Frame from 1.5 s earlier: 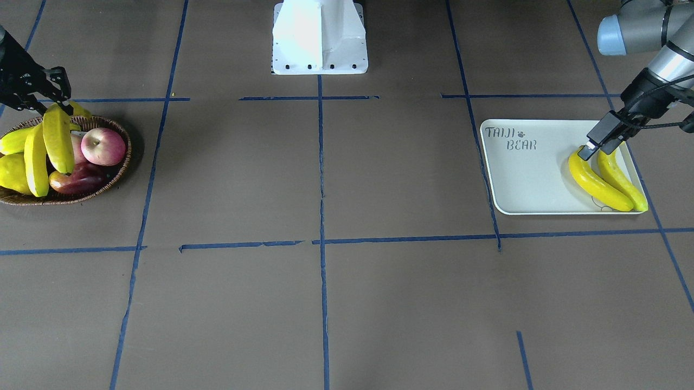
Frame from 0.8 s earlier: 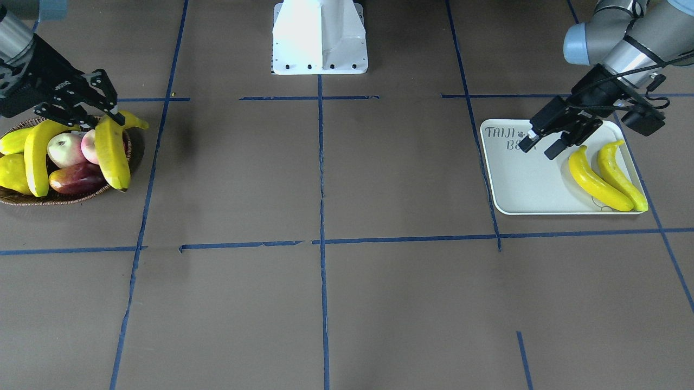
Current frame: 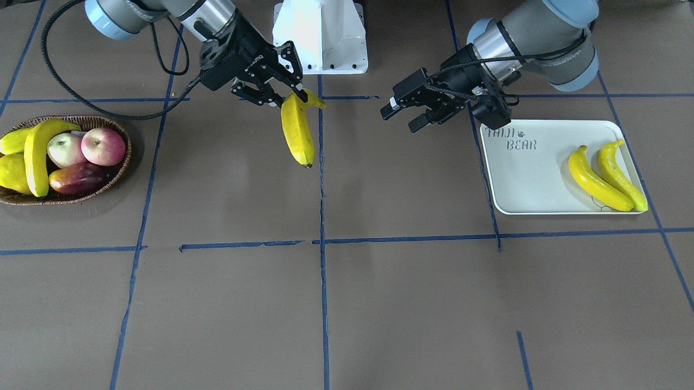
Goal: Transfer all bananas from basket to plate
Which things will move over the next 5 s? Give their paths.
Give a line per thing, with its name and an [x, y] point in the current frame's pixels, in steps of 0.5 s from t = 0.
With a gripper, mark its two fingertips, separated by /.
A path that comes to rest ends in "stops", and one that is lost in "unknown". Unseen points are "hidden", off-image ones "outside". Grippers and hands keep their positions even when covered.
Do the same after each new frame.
short yellow banana: [298, 127] [323, 125] [348, 123] [356, 121] [357, 119] [360, 119] [386, 124] [414, 129] [499, 145] [533, 156] [557, 165]
robot's left gripper: [410, 129]/[384, 116] [377, 118]/[351, 104] [367, 117]/[340, 103] [358, 119]/[335, 108] [351, 119]/[337, 112] [350, 122]/[341, 118] [362, 128]/[354, 125] [424, 138]/[417, 139] [499, 154]/[493, 160] [554, 164]/[549, 172] [570, 175]/[565, 183]
robot's right gripper: [305, 101]/[290, 111] [341, 93]/[325, 103] [359, 93]/[344, 103] [362, 90]/[346, 100] [362, 90]/[347, 100] [369, 80]/[337, 101] [361, 77]/[324, 101] [315, 100]/[279, 120] [267, 123]/[227, 137] [229, 116]/[188, 130] [226, 116]/[185, 130]

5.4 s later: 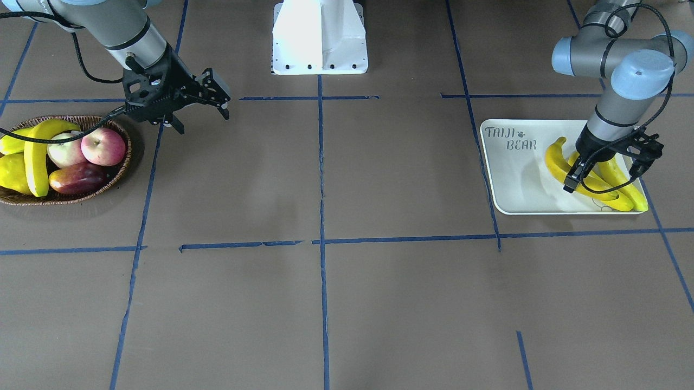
robot's left gripper: [573, 182]/[567, 190] [581, 177]/[567, 190] [583, 149]/[559, 163] [547, 134]/[519, 141] [535, 131]/[507, 137] stops
robot's right gripper: [226, 117]/[185, 131] [226, 117]/[185, 131] [210, 118]/[168, 131] [136, 112]/[92, 126] [80, 116]/[36, 131] [64, 130]/[22, 144] [54, 128]/[15, 137] [52, 128]/[17, 132] [54, 125]/[20, 129] [61, 125]/[30, 129] [64, 128]/[39, 132]

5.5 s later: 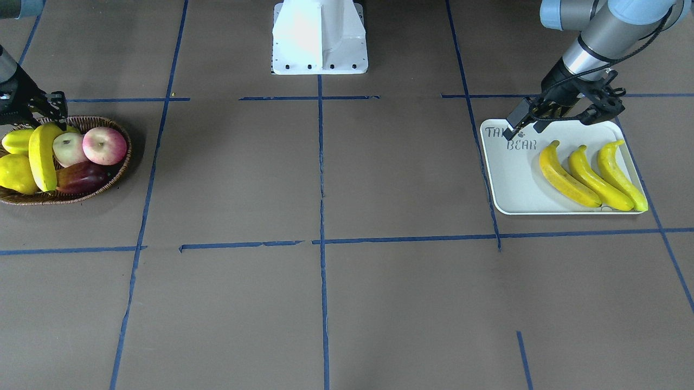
long yellow banana: [43, 155] [42, 152] [41, 149] [40, 153] [43, 159] [106, 157] [169, 156] [233, 154] [282, 146] [319, 138] [326, 133]
robot's left gripper: [535, 131]/[507, 138] [535, 131]/[507, 138] [534, 130]/[506, 136] [534, 130]/[506, 136] [534, 130]/[506, 136] [531, 131]/[503, 137] [505, 133]/[475, 135] [458, 129]/[428, 129] [413, 128]/[387, 133] [390, 127]/[367, 136] [373, 123]/[348, 132]
robot's right gripper: [65, 128]/[44, 132] [62, 120]/[42, 124] [57, 116]/[38, 119] [47, 116]/[30, 119] [55, 126]/[37, 130] [62, 113]/[46, 120] [128, 112]/[113, 122] [230, 114]/[216, 124] [293, 111]/[278, 120] [323, 96]/[309, 106] [333, 87]/[319, 97]

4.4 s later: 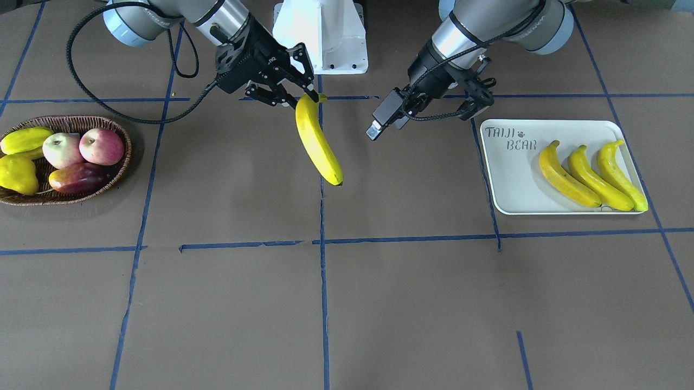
long yellow banana: [317, 140] [324, 134] [332, 129] [340, 123] [342, 123] [345, 123] [356, 128] [393, 141] [459, 155] [494, 164] [524, 172]
robot's left gripper: [395, 127]/[371, 136] [376, 124]/[352, 134] [361, 117]/[335, 126] [353, 121]/[327, 128] [344, 126]/[329, 131] [342, 129]/[333, 132] [357, 137]/[349, 140] [415, 158]/[409, 164] [476, 167]/[470, 173] [529, 171]/[523, 178] [548, 173]/[542, 181]
robot's right gripper: [317, 100]/[303, 110] [331, 89]/[317, 99] [337, 83]/[322, 94] [338, 81]/[324, 92] [338, 81]/[324, 92] [343, 72]/[314, 95] [339, 72]/[304, 98] [297, 94]/[263, 114] [253, 123]/[215, 135] [230, 123]/[191, 135] [229, 123]/[190, 134]

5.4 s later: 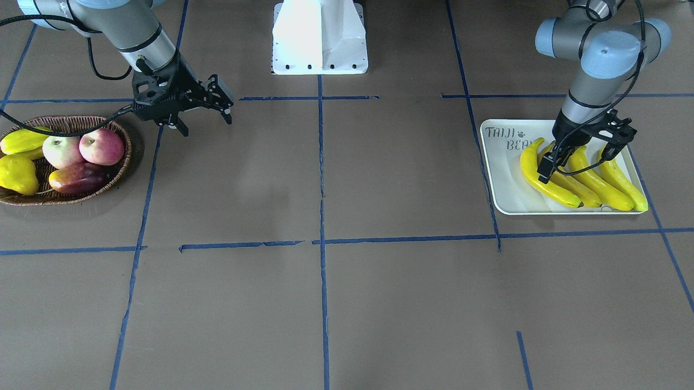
robot's left gripper: [562, 162]/[543, 179] [598, 142]/[570, 155] [680, 128]/[641, 129] outside/[684, 105] outside stops
robot's right gripper: [228, 122]/[188, 134] [186, 128]/[145, 140] [97, 133]/[51, 148] [17, 127]/outside outside outside outside stops

